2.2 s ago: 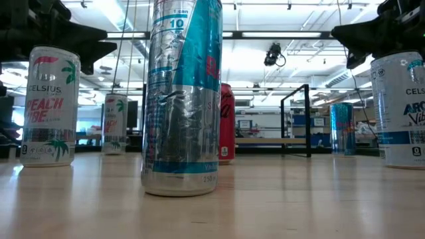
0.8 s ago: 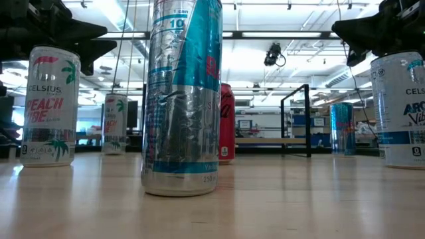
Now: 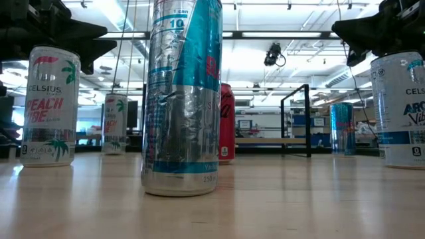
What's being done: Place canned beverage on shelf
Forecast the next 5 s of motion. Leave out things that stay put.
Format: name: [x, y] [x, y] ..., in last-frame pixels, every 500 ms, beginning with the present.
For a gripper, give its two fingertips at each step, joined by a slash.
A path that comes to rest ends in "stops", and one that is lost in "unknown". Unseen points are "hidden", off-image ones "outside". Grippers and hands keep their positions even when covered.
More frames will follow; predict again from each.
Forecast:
robot's left gripper: [116, 44]/[107, 32] [115, 41]/[106, 29] [118, 43]/[102, 25] [120, 45]/[101, 23] [116, 16]/outside [111, 14]/outside [112, 22]/[118, 11] [117, 38]/[124, 29] [123, 71]/[135, 65] [118, 85]/[132, 81] [116, 96]/[130, 93]

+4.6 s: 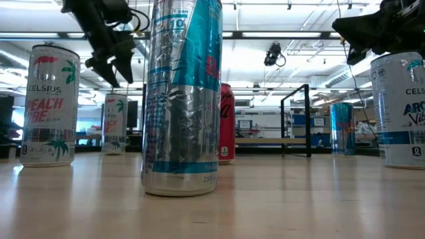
white Celsius Peach Vibe can: [115, 124] [115, 124] [115, 124] [115, 124] [115, 124] [117, 114] [135, 69] [145, 35] hidden hidden hidden
robot's left gripper: [118, 87]/[132, 83] [115, 97]/[129, 93] [113, 101]/[127, 99] [113, 107]/[126, 105] [114, 107]/[124, 105] [119, 97]/[128, 95] [130, 54]/[141, 49] [141, 29]/[153, 21] [159, 48]/[171, 41] [169, 69]/[181, 64] [168, 88]/[180, 85]

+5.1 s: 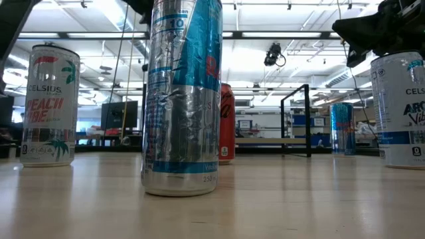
robot's left gripper: [169, 89]/[181, 87] [171, 96]/[183, 94] [171, 96]/[183, 94] [171, 96]/[184, 94] [170, 96]/[184, 93] [173, 74]/[186, 70] [166, 45]/[178, 38] [147, 17]/[159, 6] outside outside outside
robot's right gripper: [334, 25]/[332, 28] [334, 25]/[332, 28] [334, 25]/[332, 28] [334, 25]/[332, 28] [334, 25]/[332, 28] [334, 25]/[332, 28] [336, 20]/[333, 23] [336, 18]/[333, 22] [335, 19]/[333, 22] [337, 19]/[330, 27] [335, 28]/[325, 42]

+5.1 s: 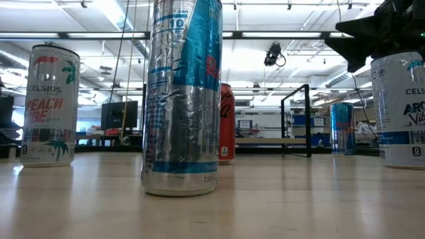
robot's right gripper: [335, 28]/[324, 42] [337, 18]/[326, 33] [342, 16]/[327, 29] [352, 5]/[326, 31] outside/[326, 22] [315, 5]/[321, 23] [312, 25]/[328, 37] [314, 33]/[331, 42] [325, 57]/[345, 62] [325, 84]/[348, 84] [329, 104]/[353, 102]

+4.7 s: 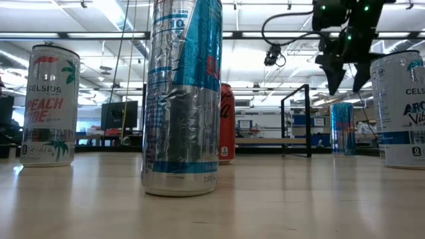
blue and silver Red Bull can: [343, 129] [343, 129] [343, 129] [340, 125] [333, 107] [320, 72] [302, 48] [282, 50] [269, 69] [264, 89] [257, 103]
robot's right gripper: [331, 95]/[355, 93] [329, 109]/[353, 107] [332, 115]/[351, 113] [333, 112]/[347, 111] [329, 94]/[342, 93] [314, 56]/[326, 57] [301, 30]/[313, 33] [279, 32]/[290, 36] [265, 57]/[276, 59] [260, 76]/[271, 77] [255, 92]/[266, 93]

